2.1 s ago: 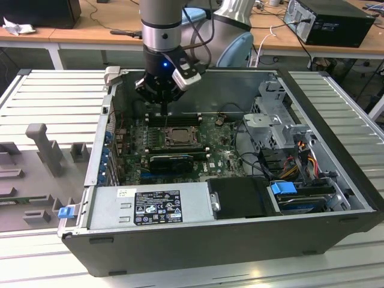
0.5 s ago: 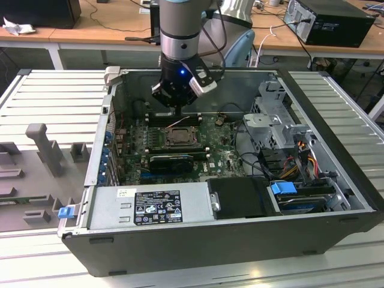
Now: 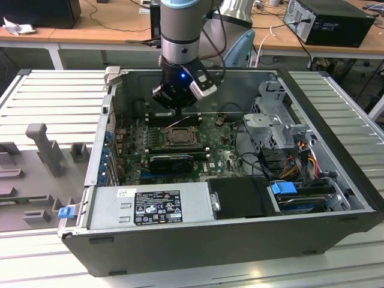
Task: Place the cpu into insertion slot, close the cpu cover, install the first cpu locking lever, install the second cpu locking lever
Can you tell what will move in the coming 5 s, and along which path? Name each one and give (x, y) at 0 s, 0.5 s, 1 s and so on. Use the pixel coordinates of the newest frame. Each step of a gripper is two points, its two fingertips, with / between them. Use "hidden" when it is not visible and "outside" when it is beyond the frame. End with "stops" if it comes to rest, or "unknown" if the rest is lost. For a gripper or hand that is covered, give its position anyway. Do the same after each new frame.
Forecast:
gripper: (178, 119)/(178, 119) (180, 120)/(179, 120) (182, 120)/(182, 120) (183, 121)/(183, 121) (185, 121)/(185, 121) (185, 122)/(185, 122) (185, 123)/(185, 123) (185, 124)/(185, 124) stops

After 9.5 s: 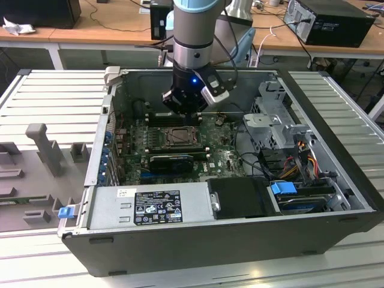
gripper: (187, 124)/(187, 124) (188, 123)/(187, 123) (189, 129)/(188, 129) (187, 133)/(187, 133) (187, 138)/(187, 138) (186, 139)/(185, 139) (184, 139)/(184, 139) (182, 139)/(181, 139) (180, 140)/(179, 140) (177, 141)/(177, 141) (174, 144)/(174, 144)

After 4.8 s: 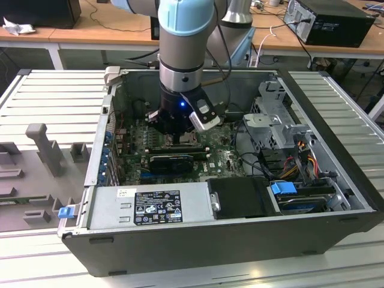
gripper: (176, 143)/(176, 143) (173, 144)/(173, 144) (172, 143)/(172, 143) (170, 145)/(170, 145) (169, 146)/(169, 146) (167, 148)/(167, 148) (166, 148)/(166, 148) (166, 148)/(166, 148) stops

